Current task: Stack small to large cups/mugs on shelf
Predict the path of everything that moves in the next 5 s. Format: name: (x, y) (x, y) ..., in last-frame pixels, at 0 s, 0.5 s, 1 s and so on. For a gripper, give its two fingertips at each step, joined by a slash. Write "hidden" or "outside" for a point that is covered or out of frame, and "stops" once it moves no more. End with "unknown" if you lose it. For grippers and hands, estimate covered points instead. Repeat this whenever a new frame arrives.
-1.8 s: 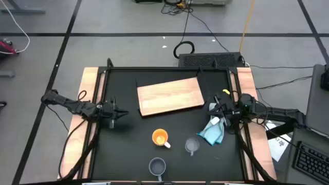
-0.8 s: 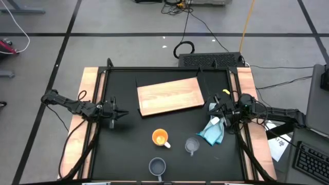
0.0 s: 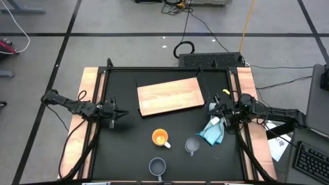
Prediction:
right gripper: (207, 113)/(207, 114) (207, 113)/(207, 114) (207, 113)/(207, 114) (207, 113)/(207, 114) (207, 113)/(207, 114) (207, 112)/(207, 114) (208, 112)/(208, 113) (206, 112)/(206, 113) (191, 113)/(191, 115) (171, 118)/(172, 119) (163, 123)/(166, 125)

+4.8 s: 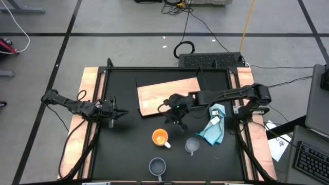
orange mug with white handle: (160, 138) (160, 138) (160, 138) (160, 138) (160, 138) (160, 138) (161, 137) (161, 137) (159, 135) (165, 133) (171, 131)
right gripper: (164, 122)/(167, 123) (162, 125)/(166, 128) (160, 128)/(165, 132) (159, 131)/(166, 135) (160, 133)/(167, 136) (162, 136)/(169, 136) (165, 135)/(168, 136) (165, 134)/(167, 135) (164, 130)/(166, 132) (169, 126)/(171, 128) (174, 122)/(176, 124)

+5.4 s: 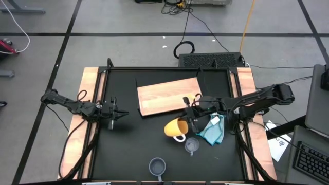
orange mug with white handle: (176, 129) (168, 119) (162, 112) (158, 106) (158, 101) (159, 100) (158, 101) (157, 101) (157, 101) stops
right gripper: (178, 119)/(179, 121) (167, 109)/(168, 111) (162, 104)/(164, 106) (158, 100)/(160, 102) (159, 96)/(161, 97) (160, 95)/(162, 97) (159, 96)/(162, 97) (159, 96)/(161, 97) (158, 96)/(161, 97) (155, 95)/(162, 97) (157, 97)/(165, 99)

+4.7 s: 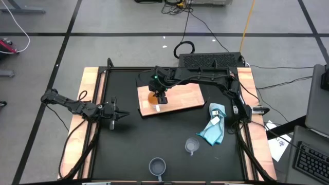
left gripper: (130, 114)/(130, 113) (130, 113)/(130, 112) (129, 113)/(129, 111) (129, 112)/(129, 111) (129, 113)/(129, 112) (128, 115)/(128, 113) (127, 122)/(128, 121) (132, 134)/(133, 133) (143, 147)/(144, 146) (153, 160)/(154, 158) (153, 164)/(158, 159)
right gripper: (154, 95)/(162, 97) (159, 99)/(166, 100) (165, 102)/(169, 104) (172, 109)/(175, 110) (185, 122)/(188, 124) (192, 125)/(194, 126) (193, 124)/(195, 125) (193, 124)/(195, 125) (192, 122)/(194, 123) (192, 117)/(193, 119) (192, 117)/(193, 119)

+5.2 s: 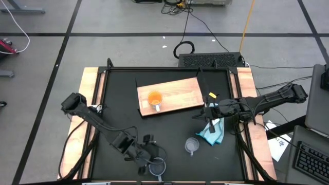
large gray mug: (157, 167) (157, 167) (157, 167) (157, 167) (157, 167) (156, 167) (154, 160) (150, 147) (147, 139) (148, 139) (150, 137)
left gripper: (153, 164)/(159, 159) (152, 165)/(159, 160) (149, 164)/(158, 161) (149, 165)/(157, 162) (149, 165)/(157, 162) (150, 165)/(154, 163) (148, 157)/(150, 155) (145, 141)/(147, 138) (144, 130)/(146, 127) (147, 129)/(148, 127) (149, 127)/(150, 125)

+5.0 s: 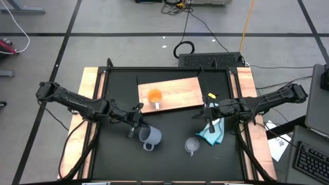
large gray mug: (150, 137) (160, 126) (170, 108) (178, 96) (176, 93) (174, 94) (174, 95) (175, 96) stops
left gripper: (149, 127)/(150, 124) (158, 117)/(159, 114) (170, 100)/(172, 97) (177, 90)/(179, 88) (176, 87)/(178, 85) (174, 89)/(176, 87) (174, 90)/(176, 88) (175, 91)/(177, 88) stops

